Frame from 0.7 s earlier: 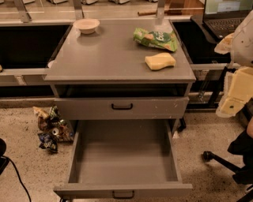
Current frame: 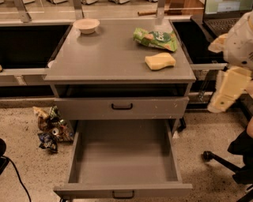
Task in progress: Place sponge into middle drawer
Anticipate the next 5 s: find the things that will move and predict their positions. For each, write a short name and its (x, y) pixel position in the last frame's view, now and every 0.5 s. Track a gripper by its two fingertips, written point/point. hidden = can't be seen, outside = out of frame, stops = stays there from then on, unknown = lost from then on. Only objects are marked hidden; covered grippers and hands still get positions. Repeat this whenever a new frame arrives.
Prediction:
yellow sponge: (160, 61) (160, 61) (160, 61) (160, 61) (160, 61) (160, 61) (160, 61) (160, 61) (160, 61) (160, 60) (160, 56)
robot gripper with yellow fingers: (213, 109)/(210, 48) (201, 104)/(200, 47) (189, 98)/(190, 46) (178, 92)/(182, 45) (169, 84)/(176, 42) (161, 77)/(171, 40) (159, 73)/(170, 43) (158, 71)/(169, 45) (156, 70)/(164, 52) (155, 69)/(160, 56) (156, 65)/(159, 52)

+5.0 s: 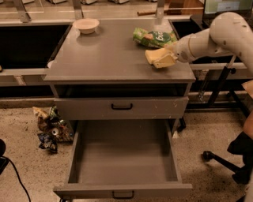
yellow sponge: (160, 56) (158, 62) (156, 67) (155, 74) (156, 96) (155, 116) (154, 122) (156, 131) (156, 141) (156, 148) (156, 150)
robot gripper with yellow fingers: (156, 65)/(159, 52) (155, 72)/(158, 57) (153, 79)/(157, 62) (152, 84)/(156, 67) (152, 107)/(156, 89) (151, 128)/(155, 109) (151, 134)/(154, 116) (152, 143)/(156, 125) (152, 153)/(156, 136) (151, 158)/(156, 143) (151, 160)/(155, 146)

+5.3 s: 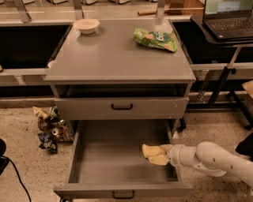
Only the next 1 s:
yellow sponge: (155, 151) (155, 155) (155, 163)
robot gripper with yellow fingers: (151, 161)/(155, 147) (150, 163)/(158, 146) (149, 166)/(168, 140)

